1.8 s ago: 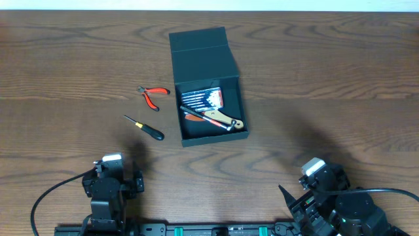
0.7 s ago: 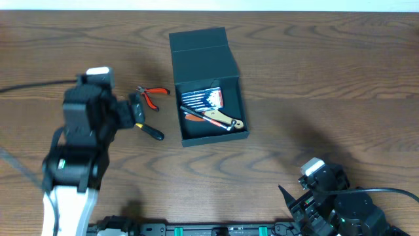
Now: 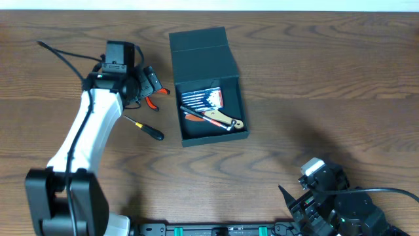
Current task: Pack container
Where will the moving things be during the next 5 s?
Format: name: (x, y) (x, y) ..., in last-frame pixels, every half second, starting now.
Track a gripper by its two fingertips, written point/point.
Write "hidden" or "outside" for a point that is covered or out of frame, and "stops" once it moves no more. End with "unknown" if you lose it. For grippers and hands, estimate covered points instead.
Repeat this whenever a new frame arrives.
robot's left gripper: (127, 98)/(154, 83) (137, 104)/(158, 87) (143, 111)/(162, 96) (148, 110)/(157, 102) (150, 111)/(154, 108) (152, 110)/(152, 109) (148, 94)/(148, 93) (140, 106)/(154, 92) (142, 116)/(156, 103) (147, 113)/(153, 107) (151, 108)/(152, 108)

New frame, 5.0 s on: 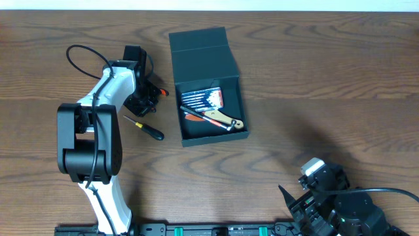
red-handled pliers: (152, 97) (151, 87) (169, 71) (195, 89) (216, 104) (215, 108) stops
robot's left gripper: (151, 108)/(152, 108) (149, 98)/(150, 98) (171, 84)/(171, 83) (216, 108)/(217, 107) (219, 118)/(220, 117) (218, 124)/(225, 113) (177, 123)/(185, 109) (147, 145)/(153, 128) (149, 155)/(161, 128) (147, 148)/(159, 122) (154, 138)/(158, 129)

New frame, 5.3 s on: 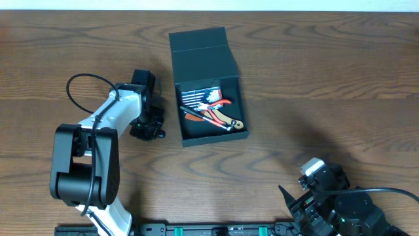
black and yellow screwdriver: (147, 127) (145, 111) hidden hidden hidden (217, 113) stops
robot's left gripper: (155, 136)/(157, 131) (156, 116)/(157, 112) (212, 103)/(214, 100) (226, 116)/(228, 113) (224, 125)/(232, 111) (223, 115)/(234, 100) (206, 108)/(237, 92) (199, 117)/(231, 102) (197, 119)/(230, 104) (174, 96)/(194, 77) (154, 73)/(154, 73)
robot's right gripper: (280, 186)/(312, 162) (280, 186)/(312, 162) (280, 186)/(312, 162) (280, 186)/(312, 162) (280, 186)/(312, 162) (280, 186)/(312, 162) (280, 186)/(312, 162) (277, 182)/(309, 158) (263, 165)/(293, 139) (248, 83)/(269, 78) (262, 63)/(262, 63)

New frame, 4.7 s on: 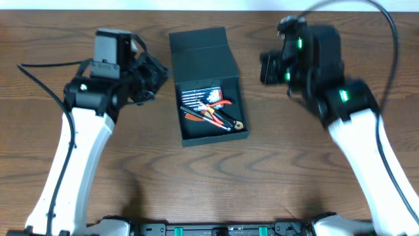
red-handled pliers: (215, 109) (215, 109) (215, 109) (216, 110) (218, 108) (216, 108) (213, 109) (209, 110) (206, 112) (204, 113) hidden
black and yellow screwdriver: (217, 113) (217, 113) (217, 113) (218, 114) (220, 112) (217, 112) (214, 113) (210, 115) (208, 117) (206, 118) hidden
dark box with hinged lid: (208, 88) (208, 88) (208, 88) (210, 88) (212, 85) (210, 79) (206, 74) (202, 71) (202, 93) (198, 110) (192, 119)
robot's left gripper: (163, 75)/(166, 71) (157, 79)/(157, 78) (168, 86)/(168, 85) (183, 84)/(183, 84) (186, 77)/(186, 77) (186, 69)/(186, 69) (184, 69)/(184, 68) (179, 64)/(180, 63) (177, 60)/(177, 60) (166, 70)/(166, 69) (147, 76)/(147, 76)
robot's right gripper: (262, 54)/(262, 54) (260, 67)/(260, 67) (251, 75)/(251, 75) (236, 74)/(236, 74) (234, 70)/(234, 70) (239, 58)/(239, 58) (234, 60)/(234, 60) (229, 56)/(229, 56) (227, 59)/(227, 59) (224, 69)/(224, 69) (228, 84)/(228, 84)

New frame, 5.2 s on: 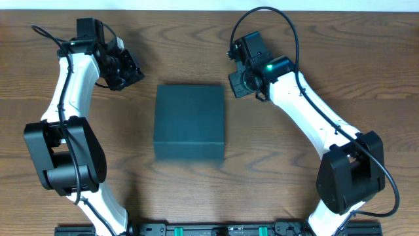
robot's left gripper: (143, 76)/(143, 75) (133, 85)/(133, 85) (105, 100)/(135, 83) (102, 115)/(138, 105) (107, 160)/(144, 157) (108, 169)/(145, 167) (95, 170)/(134, 164) (82, 154)/(122, 147) (100, 159)/(133, 153) (102, 161)/(136, 156) (103, 162)/(136, 157)
robot's right gripper: (241, 81)/(241, 81) (231, 97)/(231, 97) (226, 109)/(258, 89) (252, 146)/(283, 118) (282, 187)/(315, 155) stops

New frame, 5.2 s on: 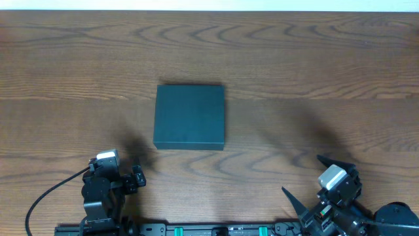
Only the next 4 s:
robot's right gripper: (283, 187)/(315, 157) (286, 185)/(320, 158) (283, 158)/(318, 143) (280, 151)/(313, 137) stops

